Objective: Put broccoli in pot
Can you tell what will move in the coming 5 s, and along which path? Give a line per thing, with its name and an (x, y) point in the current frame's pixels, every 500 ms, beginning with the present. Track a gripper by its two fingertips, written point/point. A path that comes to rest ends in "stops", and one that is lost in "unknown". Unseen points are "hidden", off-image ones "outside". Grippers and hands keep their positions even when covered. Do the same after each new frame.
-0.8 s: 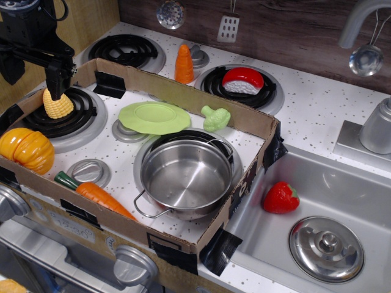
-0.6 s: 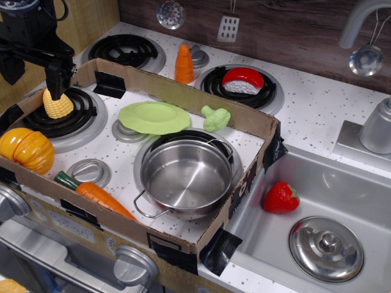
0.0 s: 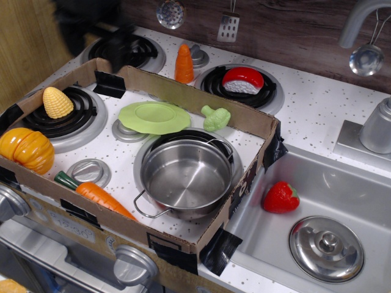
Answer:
green toy broccoli: (216, 118) (216, 118) (216, 118) (216, 118) (216, 118) (216, 119) (216, 119) (215, 118) (211, 112) (207, 86) (195, 96)
black robot gripper: (75, 55)/(116, 71) (128, 53)/(167, 69) (145, 91)/(184, 104) (165, 86)/(203, 99) (183, 97)/(221, 108) (189, 106)/(225, 116) (195, 116)/(229, 123) (199, 122)/(231, 128) (194, 116)/(226, 123) (189, 89)/(223, 96) (173, 100)/(214, 108)

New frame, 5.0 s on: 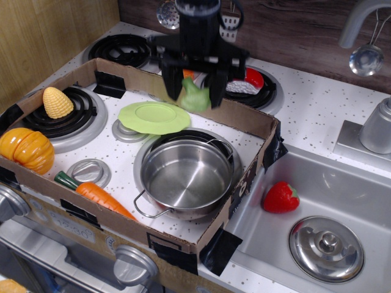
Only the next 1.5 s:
green toy broccoli: (195, 96) (186, 145) (181, 181) (176, 194)
black robot gripper: (173, 100)/(214, 108) (163, 150)/(208, 156) (151, 160)/(201, 165) (147, 155)/(199, 161)

